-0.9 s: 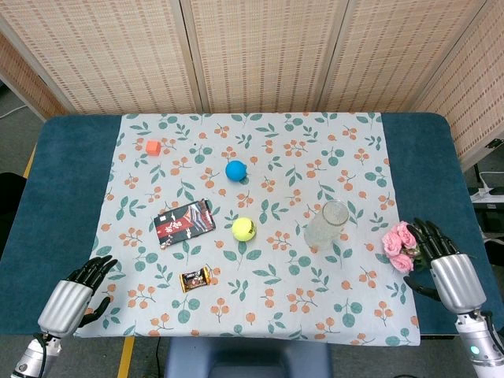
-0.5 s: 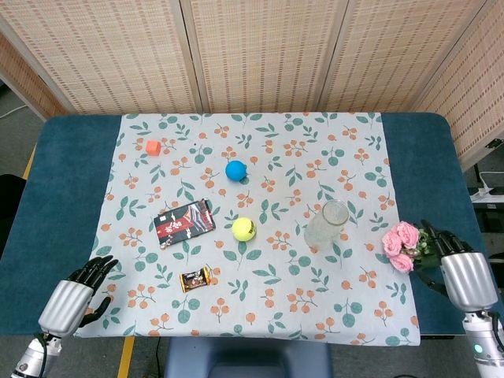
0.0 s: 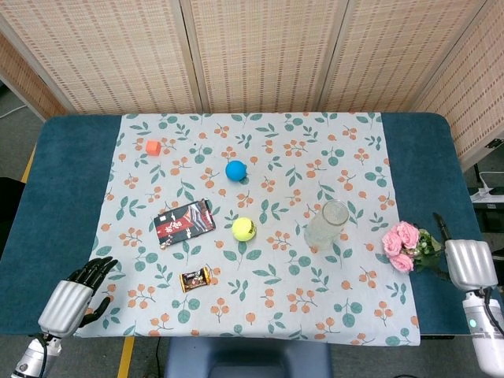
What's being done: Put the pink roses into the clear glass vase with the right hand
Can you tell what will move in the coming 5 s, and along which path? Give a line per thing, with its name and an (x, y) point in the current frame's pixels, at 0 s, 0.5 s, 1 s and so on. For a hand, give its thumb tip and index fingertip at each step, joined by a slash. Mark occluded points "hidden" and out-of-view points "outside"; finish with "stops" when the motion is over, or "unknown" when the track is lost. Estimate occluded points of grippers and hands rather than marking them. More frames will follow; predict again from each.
pink rose bouquet: (413, 247) (413, 247) (410, 247) (405, 243) (396, 243) (373, 243) (355, 229) (351, 222) (349, 212) stops
right robot hand: (431, 266)/(435, 213) (421, 261)/(424, 212) (417, 260)/(417, 223) (410, 254)/(408, 224) (405, 257)/(402, 225) (387, 259)/(383, 226) (367, 245)/(362, 216) (364, 238)/(359, 211) (362, 228)/(357, 203) (362, 222)/(356, 199) (364, 223)/(358, 201)

